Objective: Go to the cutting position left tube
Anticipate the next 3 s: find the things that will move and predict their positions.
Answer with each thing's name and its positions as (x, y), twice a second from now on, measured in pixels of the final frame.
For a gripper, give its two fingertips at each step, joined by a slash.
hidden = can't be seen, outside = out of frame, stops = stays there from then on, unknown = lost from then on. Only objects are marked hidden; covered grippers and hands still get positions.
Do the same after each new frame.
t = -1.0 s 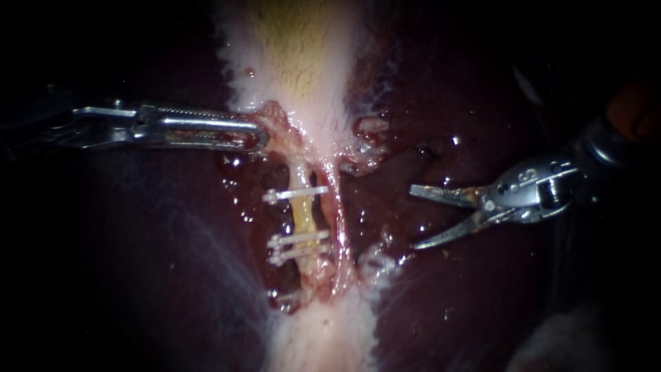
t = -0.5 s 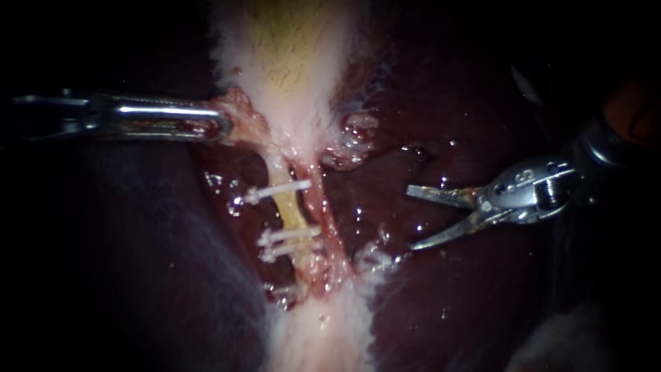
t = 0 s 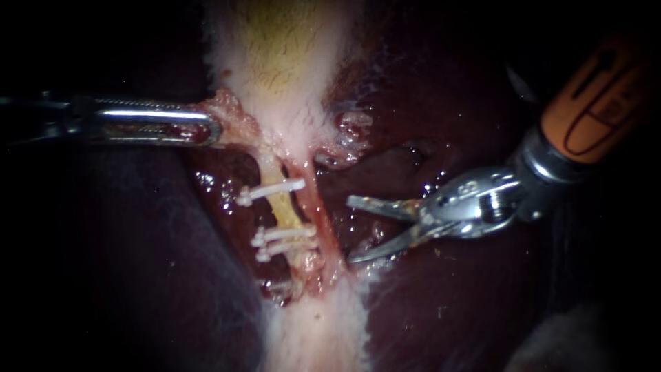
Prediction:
yellowish tube with white clips: (285, 214) (285, 215) (285, 215) (286, 216) (272, 219) (263, 221) (262, 225)
right gripper: (347, 200)/(348, 260) (291, 209)/(291, 263) (289, 192)/(284, 243) (289, 209)/(277, 259) (233, 216)/(241, 268) (209, 217)/(214, 267) (203, 223)/(209, 277)

